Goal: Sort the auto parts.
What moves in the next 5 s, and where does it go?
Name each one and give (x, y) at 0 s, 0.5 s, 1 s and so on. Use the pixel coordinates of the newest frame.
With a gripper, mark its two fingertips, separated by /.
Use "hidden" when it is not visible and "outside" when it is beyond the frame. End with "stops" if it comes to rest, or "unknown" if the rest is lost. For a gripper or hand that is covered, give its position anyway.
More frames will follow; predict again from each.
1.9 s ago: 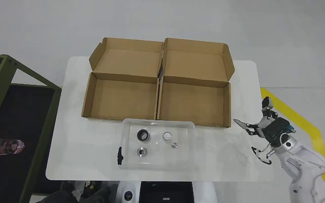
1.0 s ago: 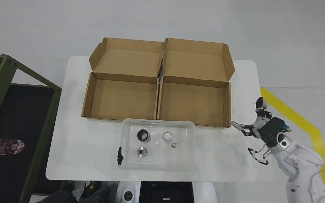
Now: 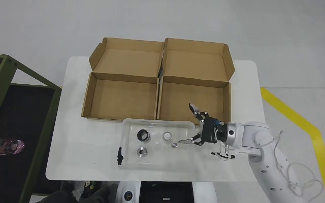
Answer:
small white bottle: (167, 137) (167, 137) (167, 137) (167, 137) (167, 138) (163, 139) (161, 132) (162, 118) (172, 98) (177, 88) (175, 90)
robot's right gripper: (179, 144)/(186, 106) (168, 157)/(169, 119) (165, 163)/(163, 126) (166, 160)/(164, 126) (163, 146)/(163, 131) (159, 145)/(158, 135) (156, 140)/(155, 129) (157, 126)/(158, 113) (167, 103)/(169, 92) (172, 92)/(175, 83) (169, 93)/(172, 86)

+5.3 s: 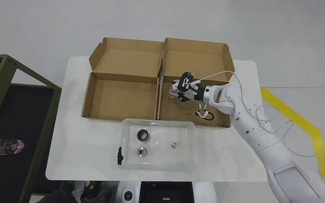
robot's right gripper: (169, 93)/(172, 85) (168, 99)/(178, 75) (171, 111)/(178, 78) (170, 136)/(170, 99) (171, 157)/(164, 120) (176, 164)/(168, 128) (178, 164)/(171, 129) (178, 161)/(172, 131) (175, 154)/(172, 138) (172, 148)/(171, 144) (161, 145)/(160, 140)

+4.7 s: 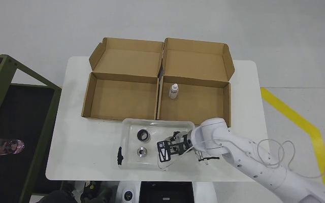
small silver metal fitting: (171, 144) hidden (159, 130) (166, 116) (175, 101) (184, 96) hidden hidden hidden (185, 96) (185, 96)
robot's right gripper: (169, 147)/(168, 143) (158, 143)/(158, 138) (156, 133)/(155, 127) (161, 119)/(162, 114) (175, 101)/(176, 97) (184, 98)/(185, 94) (184, 97)/(185, 94) (183, 99)/(184, 96) (180, 102)/(184, 88) (179, 112)/(184, 87) (165, 131)/(166, 102)

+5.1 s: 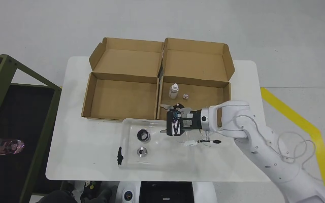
black cylindrical sleeve: (144, 136) (144, 136) (144, 136) (144, 136) (144, 136) (144, 136) (142, 136) (139, 135) (138, 129) (139, 118) (141, 106)
robot's right gripper: (161, 134)/(162, 106) (149, 145)/(146, 119) (144, 152)/(139, 126) (143, 149)/(139, 125) (142, 146)/(139, 126) (142, 145)/(139, 129) (139, 146)/(136, 131) (136, 146)/(134, 130) (137, 139)/(134, 122) (136, 126)/(135, 109) (136, 110)/(136, 94)

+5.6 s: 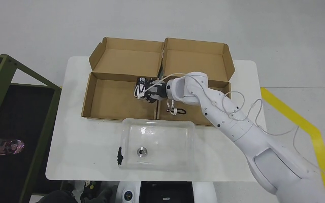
robot's right gripper: (138, 98)/(140, 84) (140, 96)/(143, 82) (141, 97)/(144, 84) (137, 96)/(139, 80) (131, 105)/(131, 87) (130, 133)/(127, 111) (134, 155)/(128, 129) (142, 159)/(136, 136) (145, 161)/(139, 140) (143, 160)/(138, 142) (141, 158)/(137, 147)

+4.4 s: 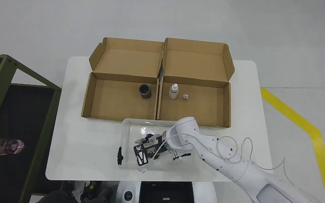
silver metal flange ring: hidden hidden hidden hidden (137, 137) (139, 122) (140, 107) stops
robot's right gripper: (144, 160)/(138, 141) (141, 159)/(137, 146) (138, 156)/(135, 147) (136, 153)/(133, 142) (135, 143)/(132, 132) (135, 127)/(133, 115) (137, 112)/(137, 102) (138, 109)/(138, 100) (138, 111)/(138, 102) (139, 112)/(138, 104) (139, 114)/(139, 100)

